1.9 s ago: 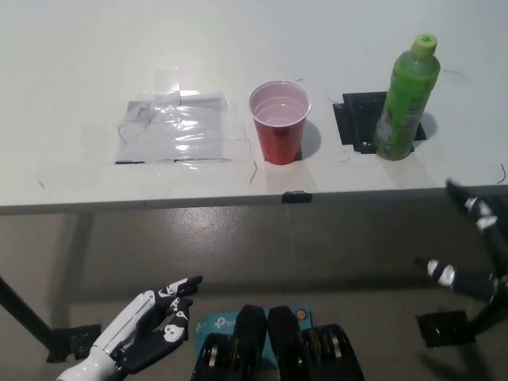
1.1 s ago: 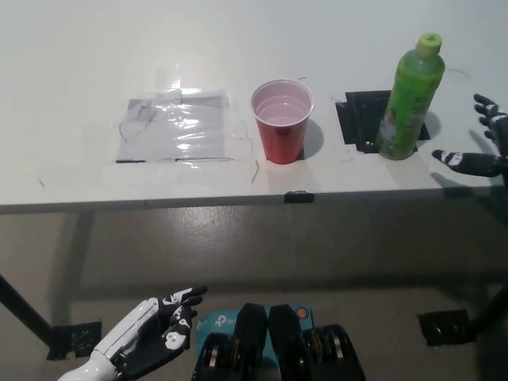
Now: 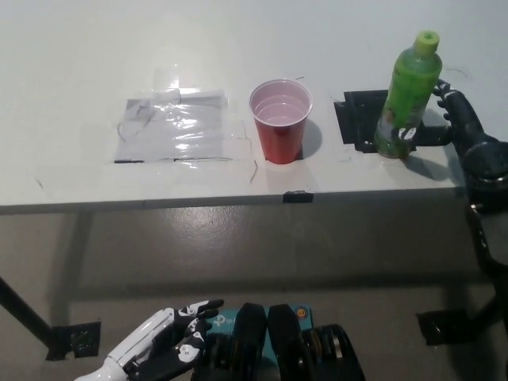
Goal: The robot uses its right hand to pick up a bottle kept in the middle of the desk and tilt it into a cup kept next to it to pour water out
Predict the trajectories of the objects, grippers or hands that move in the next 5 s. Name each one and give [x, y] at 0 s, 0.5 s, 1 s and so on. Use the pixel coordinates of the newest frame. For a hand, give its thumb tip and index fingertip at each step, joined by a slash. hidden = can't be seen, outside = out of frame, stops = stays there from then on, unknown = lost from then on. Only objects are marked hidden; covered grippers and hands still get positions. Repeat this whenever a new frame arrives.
green plastic bottle: [408, 98] [383, 93] [389, 92] [393, 92] [375, 91] [354, 89] [364, 72] [371, 59] [369, 41] [363, 33] [363, 34]
left robot hand: [209, 325]/[223, 302] [219, 327]/[235, 305] [221, 330]/[237, 308] [220, 333]/[236, 311] [221, 335]/[237, 313] [221, 334]/[240, 313] stops
right robot hand: [391, 132]/[428, 76] [355, 109]/[388, 52] [364, 79]/[395, 35] [369, 71]/[396, 49] [350, 92]/[363, 46] [331, 113]/[315, 64] [341, 99]/[319, 59] [346, 90]/[322, 56] [343, 71]/[318, 44] [337, 61]/[313, 40] [341, 65]/[317, 30]

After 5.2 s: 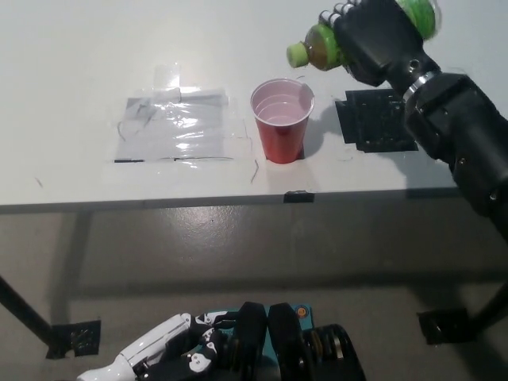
green plastic bottle: [365, 35] [375, 71] [391, 94] [400, 72] [412, 67] [413, 83] [412, 102] [421, 100] [427, 102] [439, 109] [445, 113]
right robot hand: [346, 67]/[321, 21] [352, 72]/[367, 25] [364, 80]/[391, 49] [380, 52]/[419, 24] [392, 45]/[438, 3] [385, 69]/[423, 11] [385, 87]/[421, 33] [390, 109]/[435, 49] [396, 127]/[446, 64] [412, 146]/[462, 80] [431, 188]/[477, 120]

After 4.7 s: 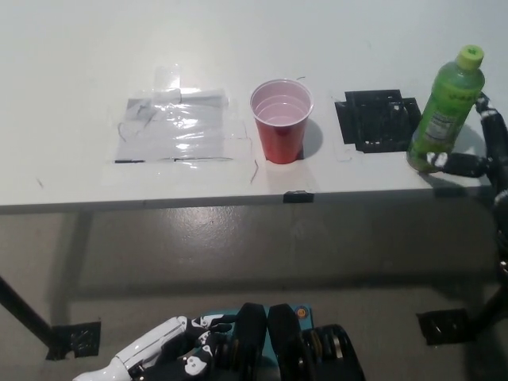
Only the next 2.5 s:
right robot hand: [421, 157]/[471, 89] [437, 208]/[481, 141] [408, 284]/[450, 200] [376, 307]/[395, 248] [364, 323]/[374, 257] [364, 325]/[369, 260]

